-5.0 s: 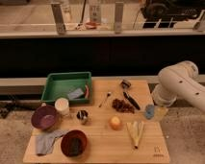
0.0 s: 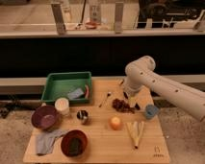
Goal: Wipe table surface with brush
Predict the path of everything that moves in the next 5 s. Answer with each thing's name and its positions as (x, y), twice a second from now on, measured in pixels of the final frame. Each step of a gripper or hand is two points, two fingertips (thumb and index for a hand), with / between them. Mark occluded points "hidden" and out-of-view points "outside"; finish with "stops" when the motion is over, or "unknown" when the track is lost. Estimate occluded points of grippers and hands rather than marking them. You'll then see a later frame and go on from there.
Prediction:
robot's right gripper: (130, 105)/(120, 87) (130, 106)/(120, 88) (129, 106)/(119, 89) (129, 106)/(119, 89) (129, 108)/(119, 91) (134, 104)/(124, 88) (135, 100)/(120, 88) (141, 98)/(121, 94) (140, 96)/(121, 93) (138, 95)/(120, 92) (136, 95)/(123, 93)

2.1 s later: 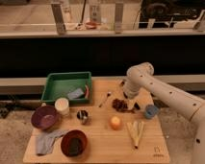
black-handled dish brush: (130, 94) (130, 94) (130, 94) (130, 95) (130, 95) (130, 95) (130, 96) (132, 99) (133, 100) (132, 96) (127, 94)
human hand: outside outside outside outside outside outside outside (125, 22)/(123, 24) (127, 25)/(124, 26) (127, 25)/(125, 27) (108, 20)/(104, 23)
robot's right gripper: (129, 107)/(120, 91) (134, 103)/(123, 87) (135, 100)/(119, 89) (141, 98)/(122, 94) (139, 96)/(121, 92) (138, 95)/(120, 92) (135, 95)/(124, 94) (130, 96)/(129, 95) (131, 94)/(130, 94) (129, 91)/(128, 91) (123, 90)/(122, 89)

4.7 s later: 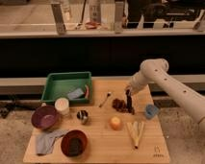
black-handled dish brush: (129, 95) (126, 93) (127, 95) (127, 97) (130, 98) (132, 99) (131, 98) (129, 97) (132, 97) (133, 97) (128, 95)
human hand: (124, 25)/(122, 26) (97, 17)/(92, 20) (95, 26)/(92, 27) (81, 27)/(77, 27) (99, 27)/(95, 28) (115, 24)/(113, 26) (125, 21)/(123, 24) (127, 26)/(124, 28) outside outside outside
robot's right gripper: (126, 91)/(125, 90) (123, 90)/(122, 89) (124, 91)/(123, 90) (125, 92)/(125, 91) (128, 93)/(127, 92) (132, 93)/(131, 93) (128, 92)/(127, 91) (126, 93)/(125, 92) (130, 94)/(130, 93) (133, 91)/(133, 90) (126, 88)/(126, 88)

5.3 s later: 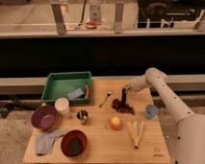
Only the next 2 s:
black-handled dish brush: (124, 94) (127, 99) (129, 104) (131, 101) (131, 96)
bunch of red grapes: (122, 107) (121, 110) (119, 112) stops
robot's right gripper: (122, 90)/(121, 89) (121, 99)/(120, 98) (127, 100)/(126, 99) (130, 93)/(130, 93) (127, 89)/(126, 88)

